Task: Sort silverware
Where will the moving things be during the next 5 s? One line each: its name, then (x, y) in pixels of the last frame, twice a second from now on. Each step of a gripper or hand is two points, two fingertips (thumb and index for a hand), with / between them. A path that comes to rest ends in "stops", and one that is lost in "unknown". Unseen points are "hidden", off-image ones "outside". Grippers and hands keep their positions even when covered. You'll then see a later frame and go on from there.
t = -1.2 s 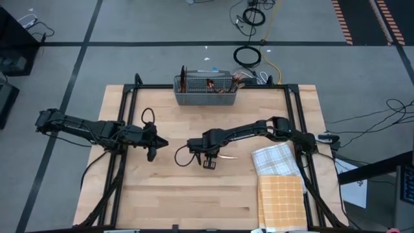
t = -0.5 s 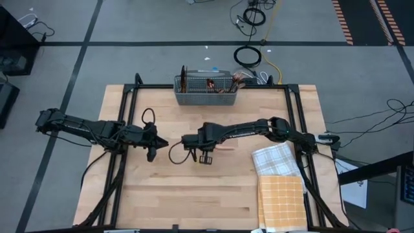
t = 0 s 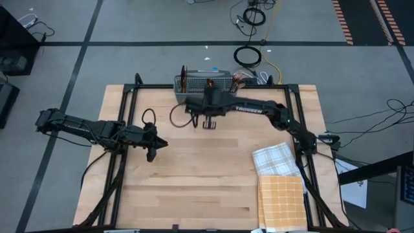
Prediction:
copper knife: hidden (214, 81) (198, 69) (191, 69) (190, 71) (190, 77) (186, 83) stops
black-gloved hand: outside outside outside (181, 225)/(210, 222) (178, 218)/(204, 213) (176, 220)/(202, 213) (175, 221)/(210, 216) outside outside outside outside
robot's left gripper: (168, 143)/(168, 145) (168, 142)/(168, 144) (168, 139)/(168, 141) (167, 137)/(167, 139) (166, 135)/(167, 137) (166, 134)/(167, 135) (166, 133)/(167, 134) (166, 121)/(167, 123) (135, 97)/(135, 100) (121, 99)/(121, 101) (137, 114)/(137, 116)
robot's right gripper: (208, 107)/(208, 107) (207, 81)/(207, 81) (196, 70)/(196, 70) (189, 73)/(189, 73) (188, 75)/(188, 75) (189, 80)/(187, 80) (187, 79)/(183, 78) (193, 75)/(191, 70) (243, 98)/(241, 93) (272, 108)/(271, 102) (268, 123)/(267, 119)

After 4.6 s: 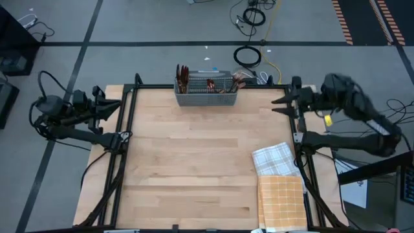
robot's left gripper: (122, 100)/(122, 102) (139, 117)/(139, 119) (146, 127)/(146, 128) (154, 135)/(154, 137) (155, 134)/(155, 136) stops
robot's right gripper: (271, 108)/(270, 103) (268, 125)/(267, 121) (271, 136)/(269, 132) (266, 146)/(263, 141) (263, 148)/(261, 144) stops

